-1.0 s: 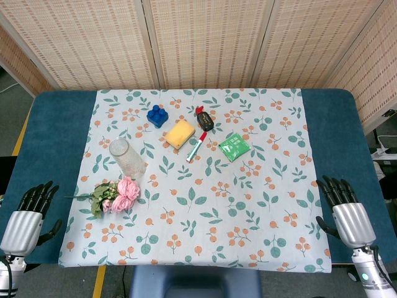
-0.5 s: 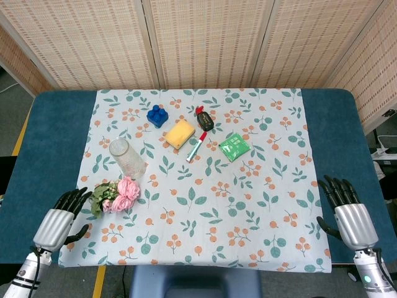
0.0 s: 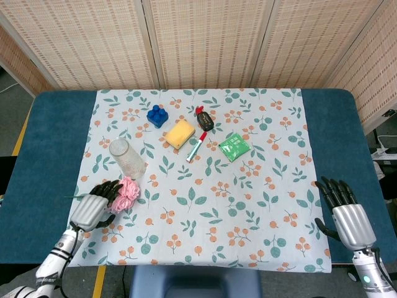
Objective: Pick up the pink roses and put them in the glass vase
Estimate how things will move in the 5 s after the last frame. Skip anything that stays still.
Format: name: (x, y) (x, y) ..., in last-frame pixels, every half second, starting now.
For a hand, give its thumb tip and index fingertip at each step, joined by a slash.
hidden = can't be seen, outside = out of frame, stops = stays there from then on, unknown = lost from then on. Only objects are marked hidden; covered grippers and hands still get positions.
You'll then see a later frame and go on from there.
pink rose bouquet: (114, 196) (114, 196) (112, 197) (111, 204) (109, 196) (58, 159) (65, 99) (101, 101) (108, 110) (122, 126) (130, 132)
left robot hand: (114, 216)/(122, 185) (122, 210)/(131, 179) (114, 214)/(121, 183) (110, 214)/(117, 189) (105, 199)/(109, 180) (58, 178)/(56, 162) (68, 119)/(64, 101) (100, 119)/(96, 102) (107, 125)/(102, 108) (120, 140)/(110, 101) (133, 151)/(116, 112)

